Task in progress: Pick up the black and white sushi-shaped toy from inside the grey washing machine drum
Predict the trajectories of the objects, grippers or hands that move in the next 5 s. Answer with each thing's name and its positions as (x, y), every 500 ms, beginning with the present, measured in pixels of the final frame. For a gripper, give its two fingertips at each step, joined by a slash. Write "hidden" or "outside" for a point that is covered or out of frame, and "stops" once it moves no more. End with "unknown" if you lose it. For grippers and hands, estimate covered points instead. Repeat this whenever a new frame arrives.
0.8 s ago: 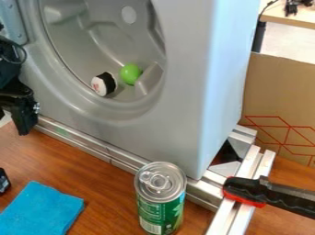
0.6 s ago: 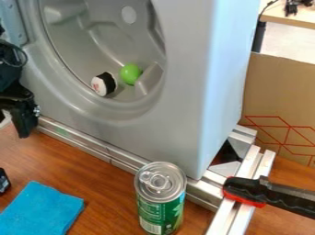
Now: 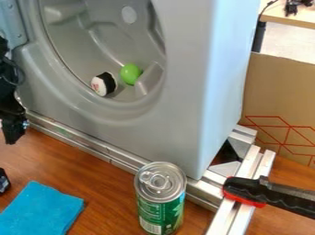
small black toy: (2, 182) (2, 182) (2, 182) (2, 182) (2, 182) (2, 182) (2, 182) hidden (54, 96) (88, 87) (105, 90)
black robot gripper: (0, 129)/(11, 143) (0, 142)/(5, 155) (0, 153)/(2, 166) (0, 162)/(0, 175) (0, 172)/(2, 183) (0, 183)/(4, 191) (0, 174)/(3, 180) (0, 134)/(3, 138) (48, 104)/(60, 107) (82, 94)/(94, 97) (99, 97)/(112, 99)

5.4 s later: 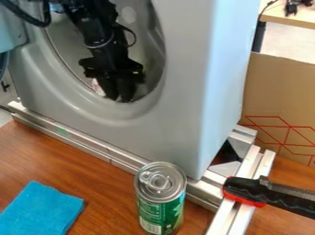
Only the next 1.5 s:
black robot gripper: (113, 100)/(125, 102) (112, 96)/(125, 98) (105, 96)/(126, 98) (95, 93)/(125, 98)

